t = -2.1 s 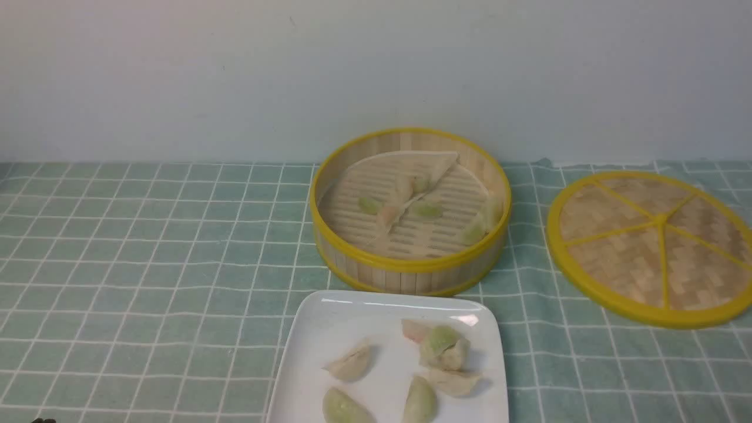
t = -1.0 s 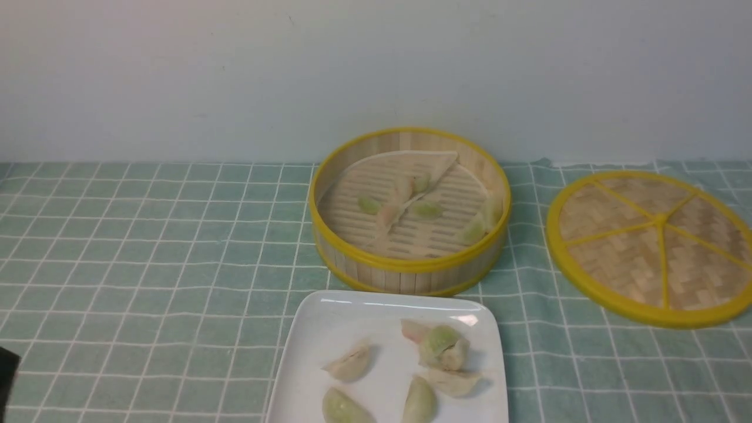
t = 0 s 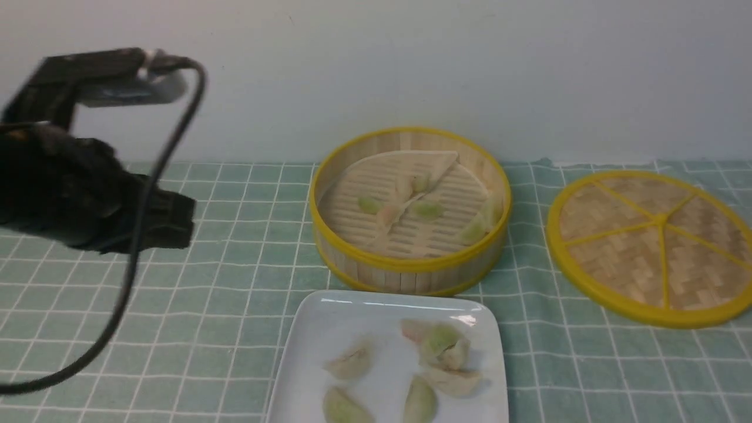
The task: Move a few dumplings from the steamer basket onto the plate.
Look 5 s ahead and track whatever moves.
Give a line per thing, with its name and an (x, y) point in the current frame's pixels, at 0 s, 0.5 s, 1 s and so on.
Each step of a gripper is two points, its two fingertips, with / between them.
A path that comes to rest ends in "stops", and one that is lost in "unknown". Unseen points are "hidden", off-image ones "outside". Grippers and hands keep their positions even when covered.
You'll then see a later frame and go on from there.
pink dumpling: (388, 216) hidden hidden (385, 223) (378, 184) (372, 234) (369, 360) (371, 385) stops
robot's left gripper: (187, 235)/(187, 235) (349, 199)/(349, 199) (388, 203)/(408, 216) (388, 209)/(408, 222) (374, 167)/(388, 174) (360, 325)/(375, 335) (371, 355)/(403, 378) (320, 231)/(320, 231) (207, 364)/(207, 364) (113, 366)/(113, 366) (68, 361)/(68, 361)
robot's right gripper: outside outside outside outside outside outside (748, 336)/(748, 336) (596, 223)/(596, 223) (443, 190)/(463, 176) (409, 220)/(432, 204) (429, 184)/(440, 177)

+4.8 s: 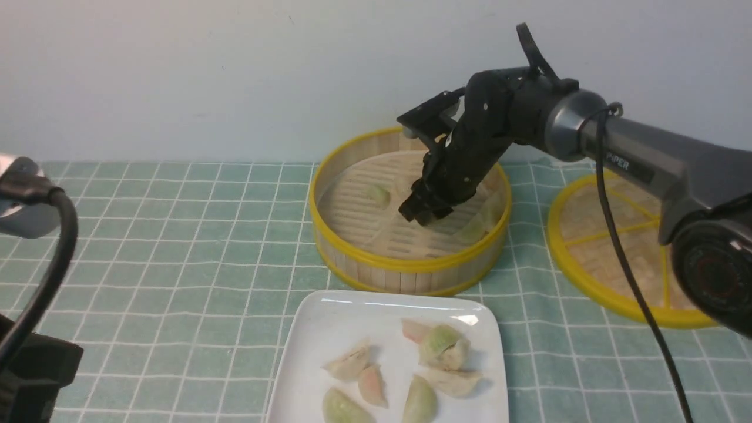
green dumpling: hidden (442, 223) (429, 261) (407, 324) (394, 362) stops
robot's left gripper: (72, 361)/(72, 361) (67, 360)/(67, 360) (67, 360)/(67, 360) (67, 360)/(67, 360) (87, 308)/(87, 308) (106, 234)/(106, 234) (48, 298)/(48, 298) (1, 361)/(1, 361) (28, 351)/(28, 351) outside outside
robot's right gripper: (420, 218)/(430, 211) (435, 112)/(449, 106) (395, 326)/(406, 317) (376, 340)/(407, 319) (653, 65)/(653, 65) outside outside stops

